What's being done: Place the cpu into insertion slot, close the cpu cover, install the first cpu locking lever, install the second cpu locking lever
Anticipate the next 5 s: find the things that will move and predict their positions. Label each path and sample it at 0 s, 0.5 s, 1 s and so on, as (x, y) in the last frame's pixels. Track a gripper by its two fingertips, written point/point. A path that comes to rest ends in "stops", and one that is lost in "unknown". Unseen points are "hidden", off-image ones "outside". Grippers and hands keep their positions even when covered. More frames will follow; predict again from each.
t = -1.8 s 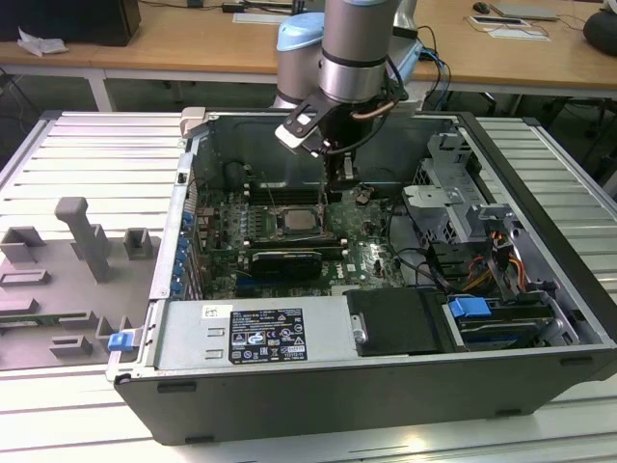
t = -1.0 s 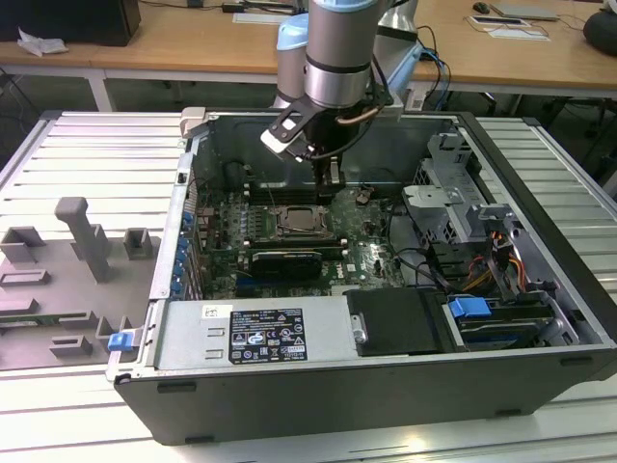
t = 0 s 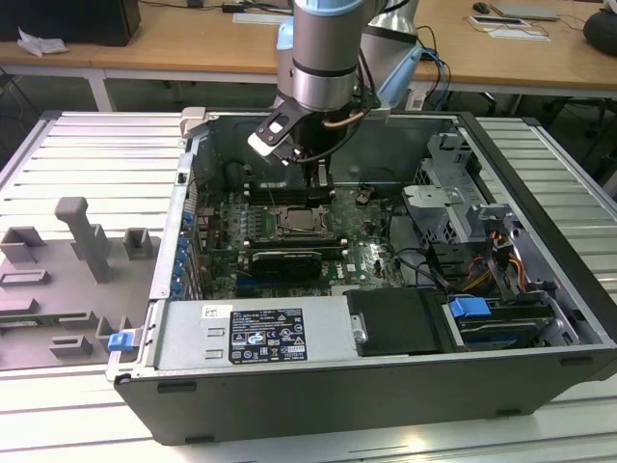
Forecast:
gripper: (312, 207)/(312, 207) (302, 214)/(301, 214) (294, 217)/(294, 216) (291, 221)/(291, 220) (291, 218)/(291, 218) (295, 218)/(295, 217) (298, 218)/(298, 217) (299, 217)/(298, 217) (299, 215)/(299, 215) stops

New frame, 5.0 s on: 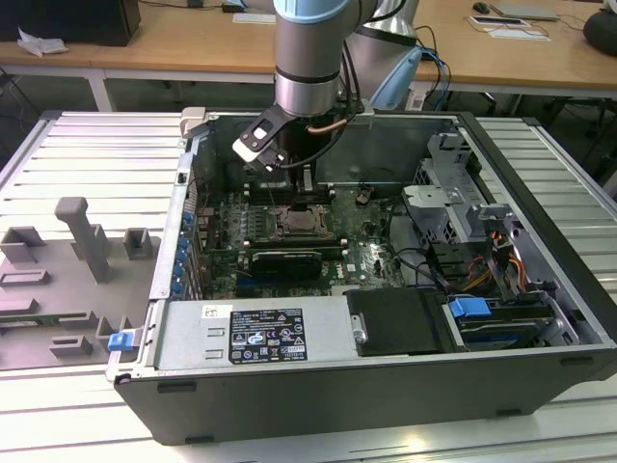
gripper: (299, 211)/(299, 210) (299, 207)/(299, 207) (300, 202)/(300, 201) (300, 194)/(300, 194) stops

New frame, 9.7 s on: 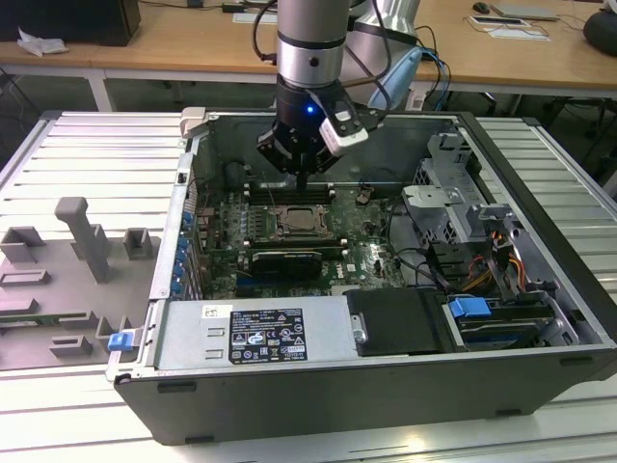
wire cpu locking lever: (270, 193) (270, 193) (270, 193) (270, 193) (270, 193) (270, 193) (270, 193) (272, 193) (277, 192) (288, 196) (295, 199)
gripper: (301, 193)/(300, 193) (299, 193)/(299, 193) (291, 193)/(290, 193) (278, 194)/(278, 194) (265, 194)/(264, 194) (260, 190)/(259, 190) (258, 188)/(257, 188) (258, 184)/(257, 184) (272, 183)/(272, 183) (291, 183)/(290, 183) (291, 181)/(290, 181)

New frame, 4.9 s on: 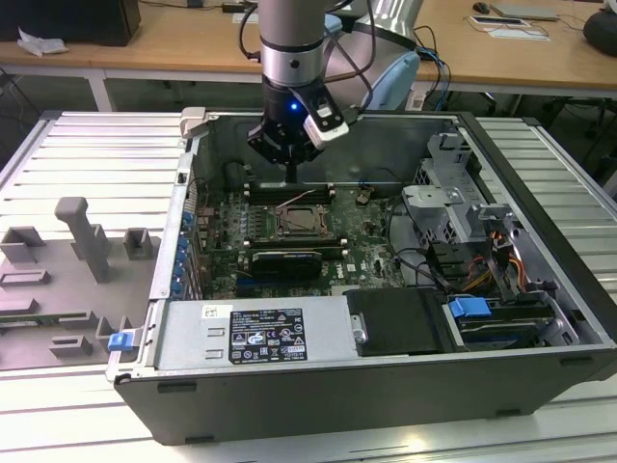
gripper: (291, 180)/(290, 180) (291, 182)/(291, 182) (294, 187)/(293, 187) (296, 189)/(295, 189) (297, 190)/(297, 190) (300, 191)/(300, 191) (303, 192)/(302, 192) (305, 193)/(304, 193) (307, 195)/(306, 195) stops

